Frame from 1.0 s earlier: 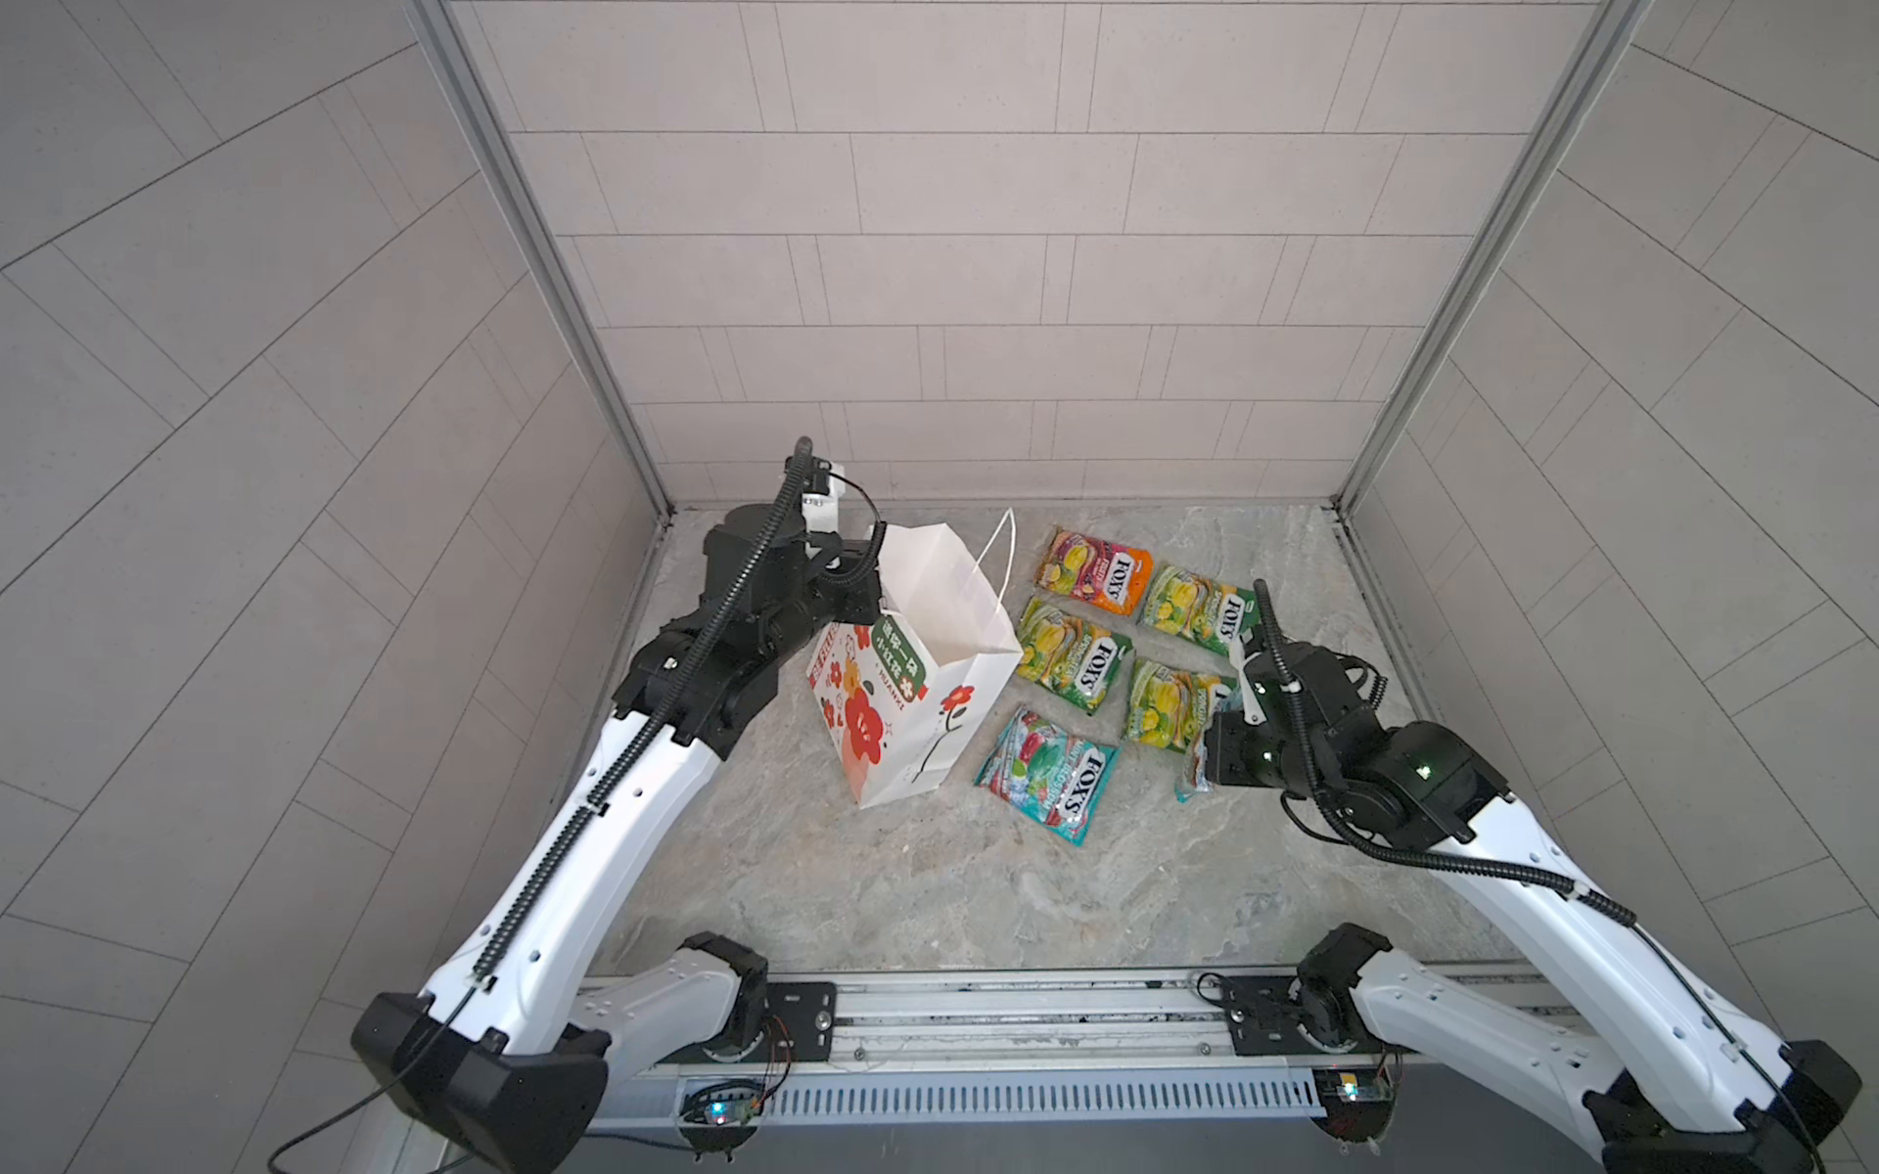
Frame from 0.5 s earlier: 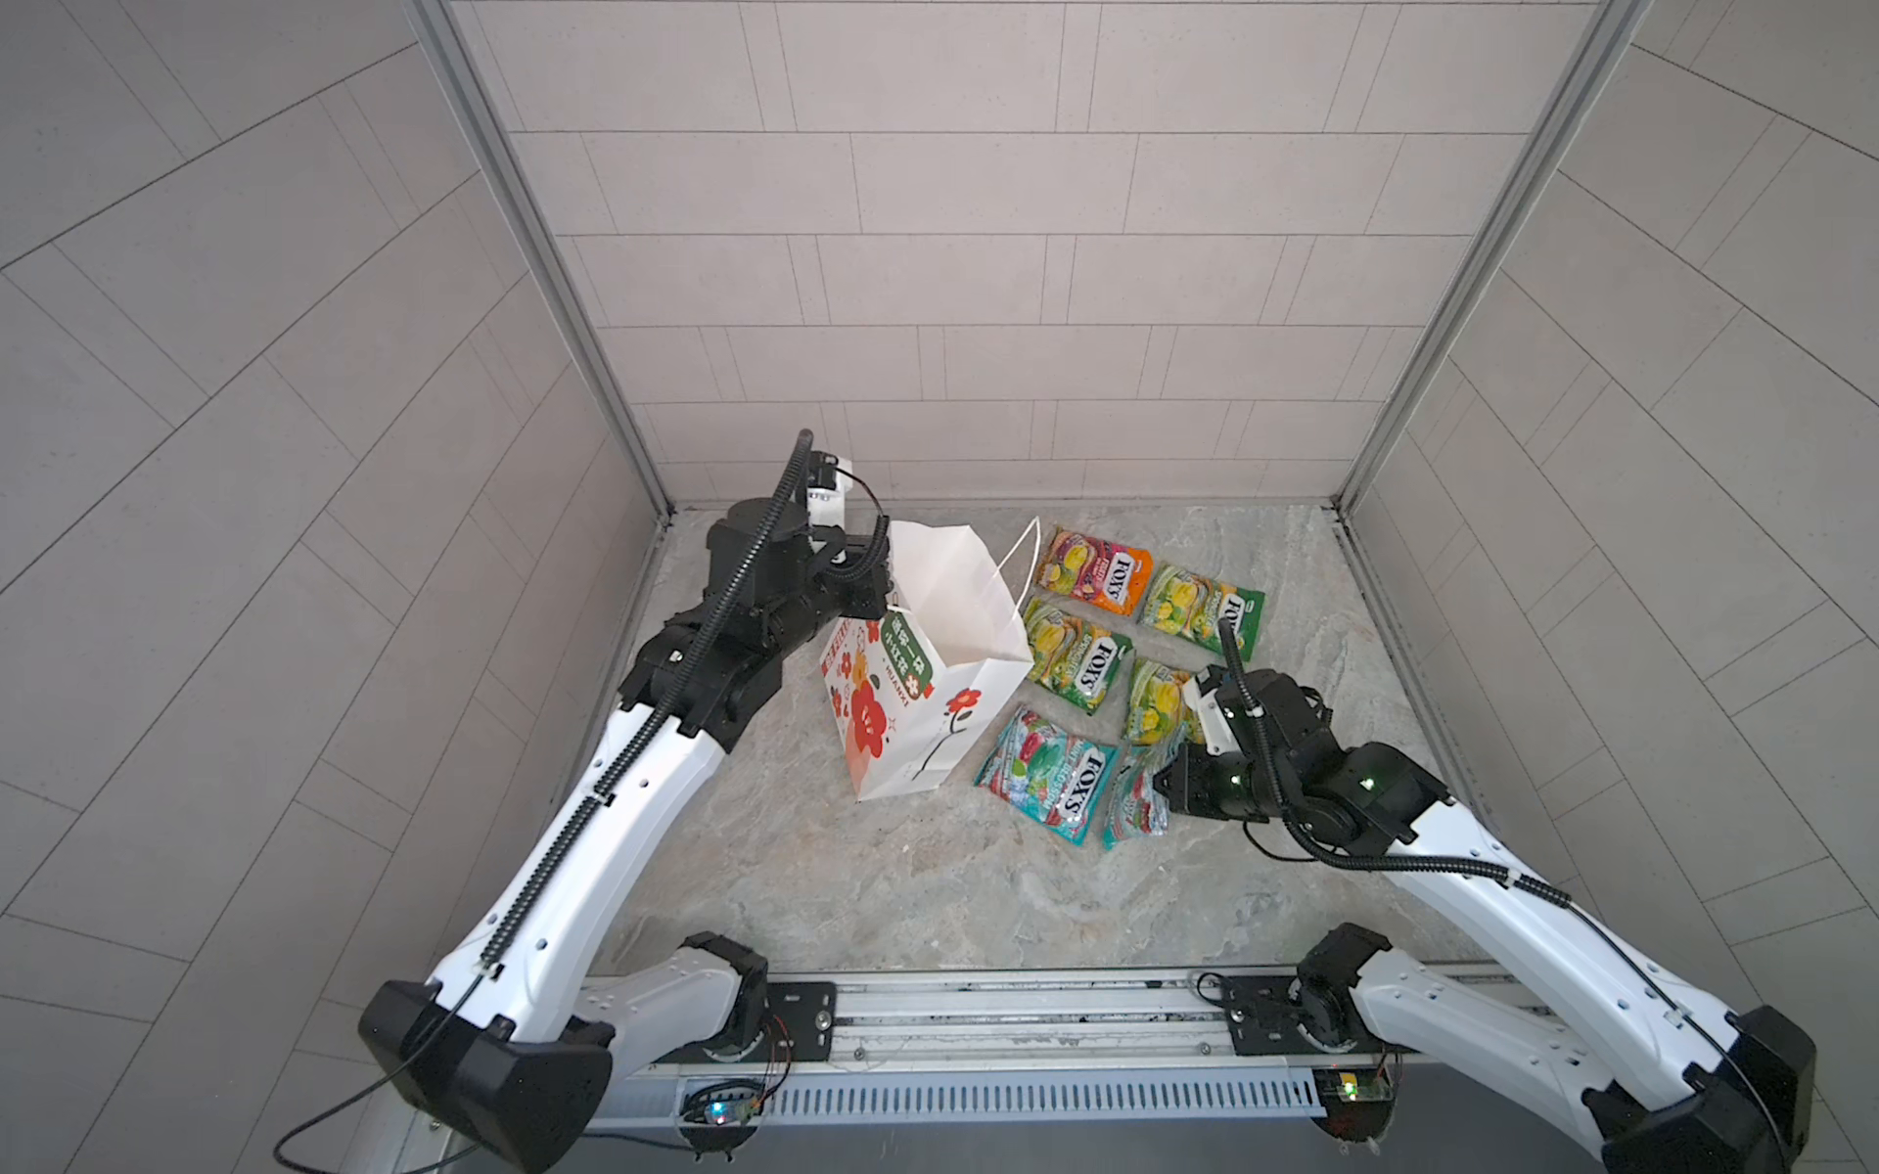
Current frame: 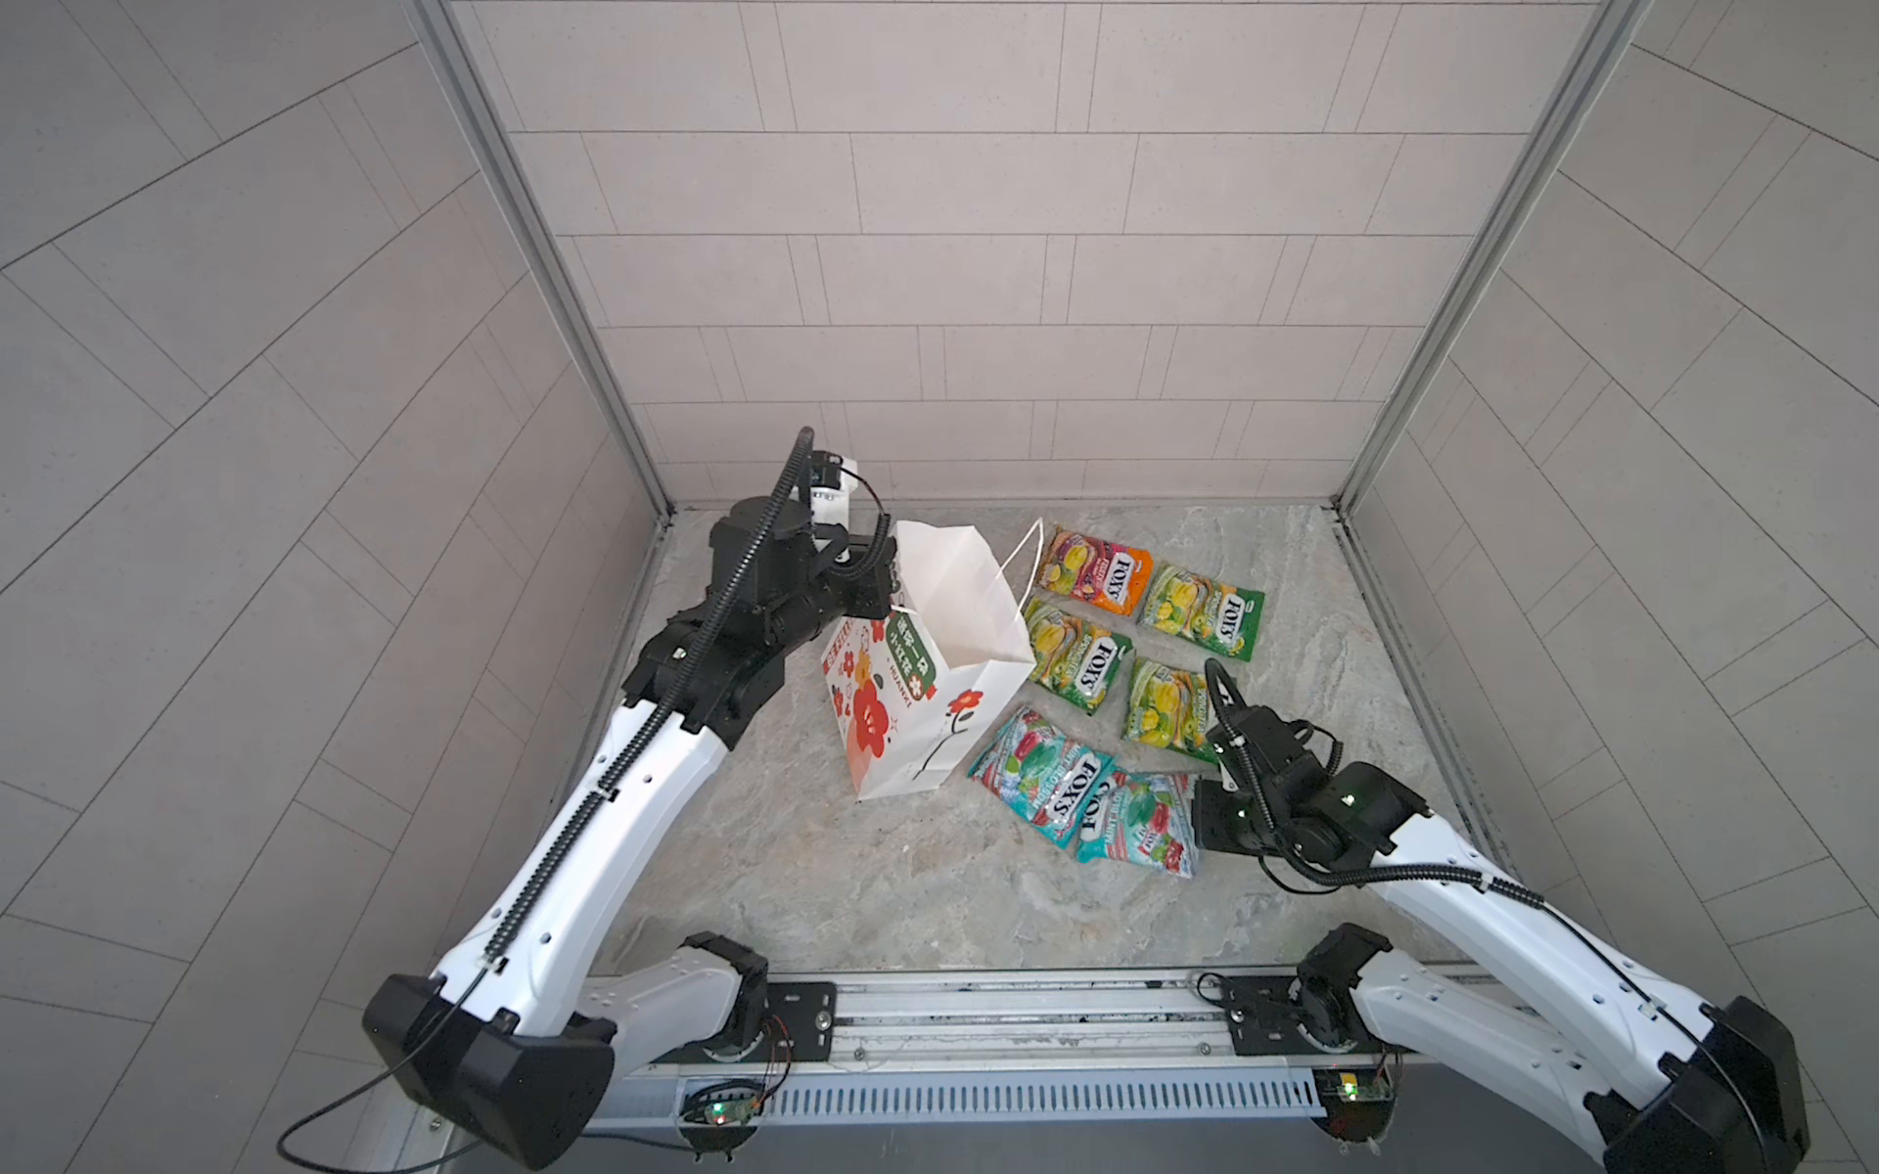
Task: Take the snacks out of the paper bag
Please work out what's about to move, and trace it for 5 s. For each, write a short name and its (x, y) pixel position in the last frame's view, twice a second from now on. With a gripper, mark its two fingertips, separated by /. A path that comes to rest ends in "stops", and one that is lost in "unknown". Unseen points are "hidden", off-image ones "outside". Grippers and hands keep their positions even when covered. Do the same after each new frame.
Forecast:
white paper bag with flower print: (925, 657) (940, 655) (954, 650) (947, 640) (924, 638) (888, 640) stops
left gripper: (890, 610)/(890, 599) (903, 604)/(911, 575) (904, 590)/(923, 537) (881, 569)/(897, 523) (867, 559)/(883, 512) (850, 562)/(859, 509) (780, 574)/(802, 536) (670, 613)/(738, 612) (676, 693)/(770, 679) (680, 713)/(798, 683) (697, 695)/(811, 675)
right gripper: (1195, 816)/(1198, 792) (1211, 831)/(1217, 780) (1213, 831)/(1218, 778) (1213, 831)/(1218, 778) (1212, 829)/(1218, 776) (1210, 818)/(1224, 767) (1222, 773)/(1264, 738) (1257, 694)/(1343, 691) (1276, 704)/(1373, 717) (1267, 702)/(1367, 717) (1260, 688)/(1360, 704)

